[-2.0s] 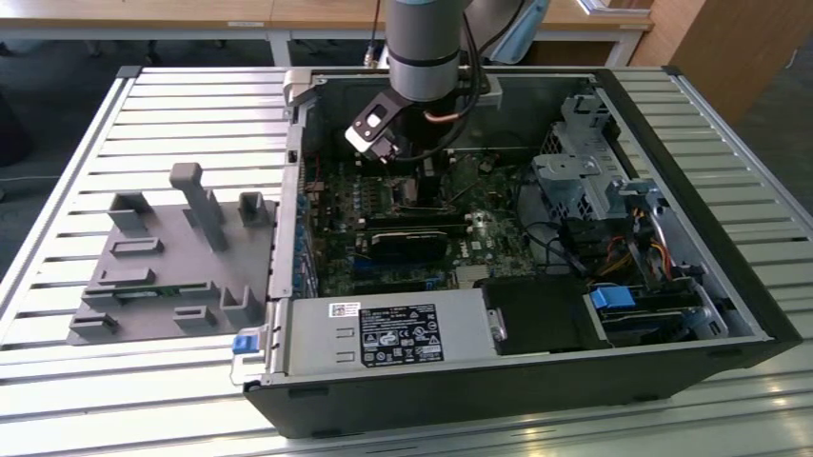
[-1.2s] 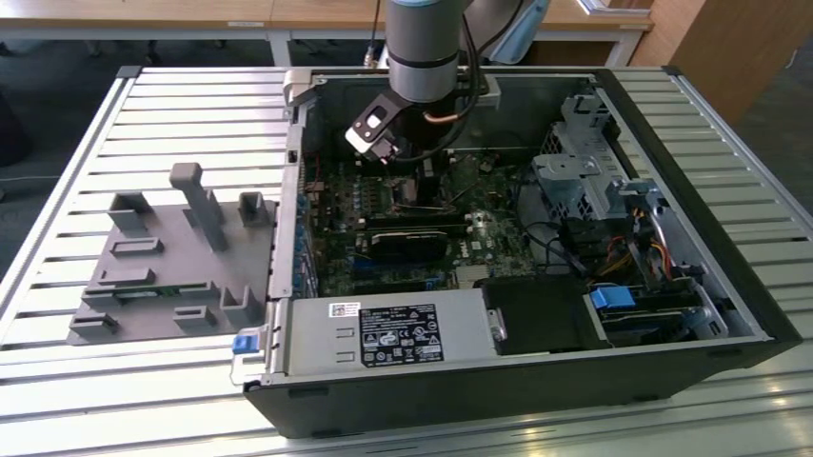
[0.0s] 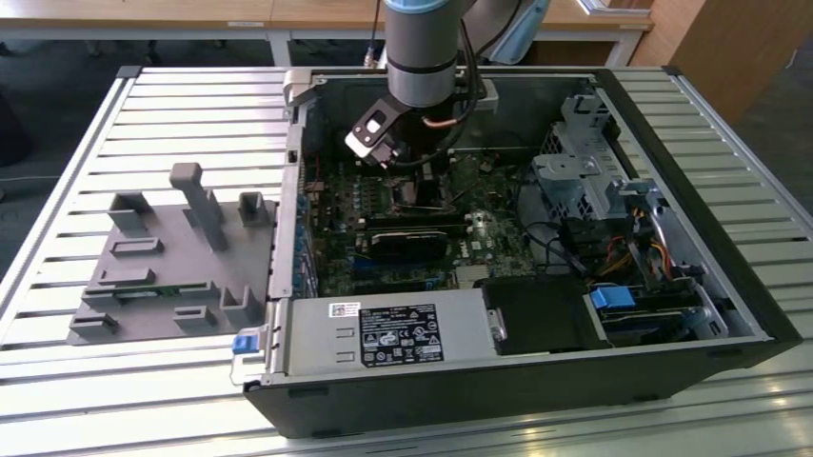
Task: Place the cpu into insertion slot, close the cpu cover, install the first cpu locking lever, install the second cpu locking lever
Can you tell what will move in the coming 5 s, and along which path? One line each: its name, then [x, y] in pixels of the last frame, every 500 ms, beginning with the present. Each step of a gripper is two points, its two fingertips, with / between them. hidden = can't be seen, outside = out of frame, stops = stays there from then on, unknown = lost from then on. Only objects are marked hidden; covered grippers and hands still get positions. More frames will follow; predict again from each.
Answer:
gripper: [430, 227]/[425, 203] [430, 227]/[425, 204] [430, 228]/[425, 204] [430, 228]/[425, 204] [430, 229]/[424, 202] [430, 228]/[424, 201] [430, 225]/[425, 198] [430, 222]/[425, 196] [429, 217]/[426, 201] [428, 211]/[427, 206] [428, 208]/[427, 208]

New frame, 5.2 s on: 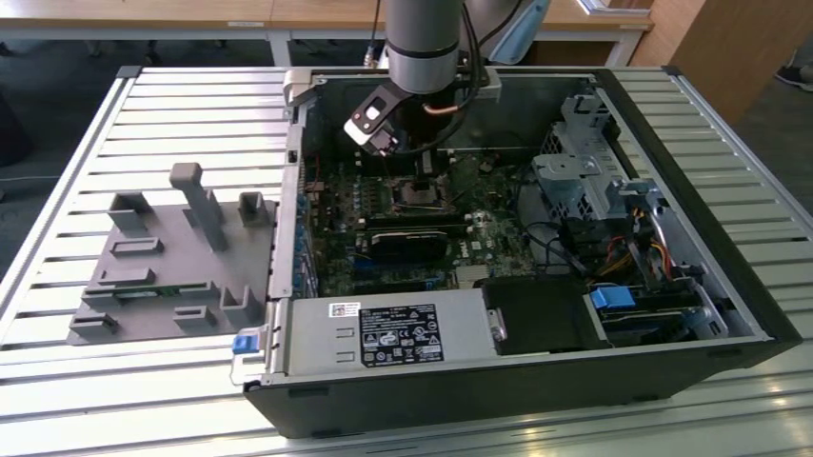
gripper: [428, 208]/[427, 208] [428, 208]/[427, 208] [428, 207]/[427, 207] [428, 205]/[428, 205] [428, 202]/[428, 202] [427, 197]/[427, 196] [428, 192]/[428, 191] [428, 187]/[428, 186] [428, 184]/[428, 184] [428, 180]/[428, 179] [429, 173]/[429, 172]

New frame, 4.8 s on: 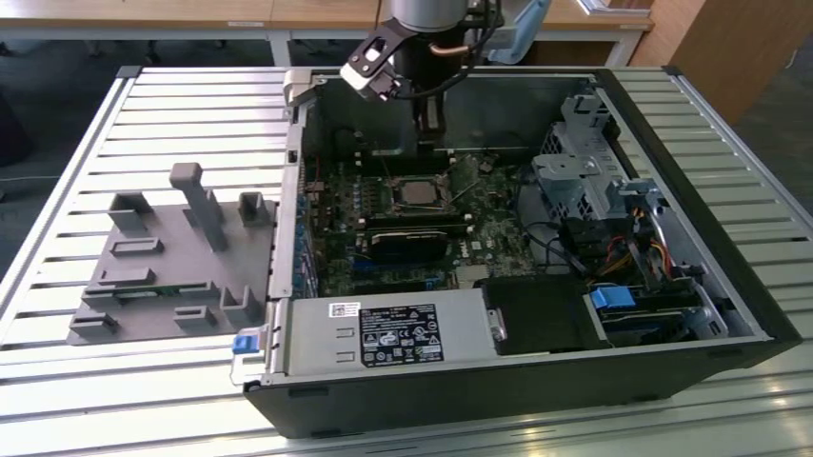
gripper: [429, 176]/[428, 175] [429, 170]/[429, 169] [429, 171]/[429, 170] [431, 175]/[431, 174] [433, 173]/[433, 173] [438, 175]/[438, 174] [446, 175]/[446, 174] [454, 174]/[454, 174] [459, 175]/[459, 174] [464, 175]/[463, 174] [469, 174]/[469, 174]

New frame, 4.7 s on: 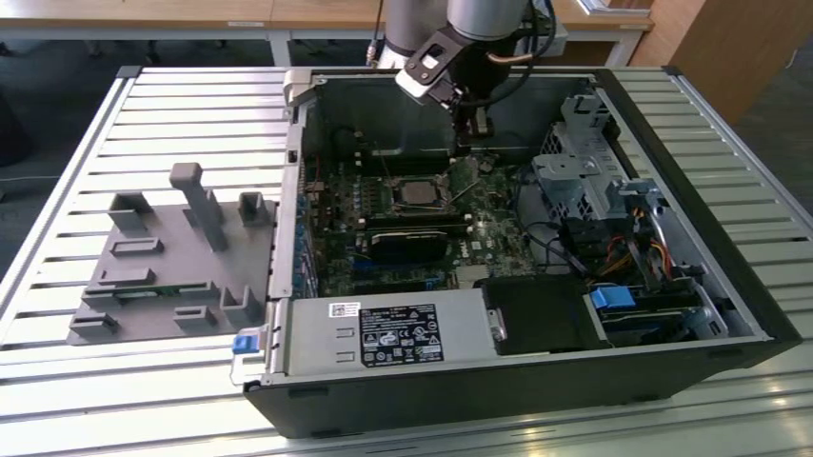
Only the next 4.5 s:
gripper: [466, 175]/[466, 174] [472, 175]/[472, 174] [476, 175]/[476, 175] [479, 175]/[479, 175] [481, 175]/[481, 175] [484, 175]/[484, 175] [487, 175]/[487, 175] stops

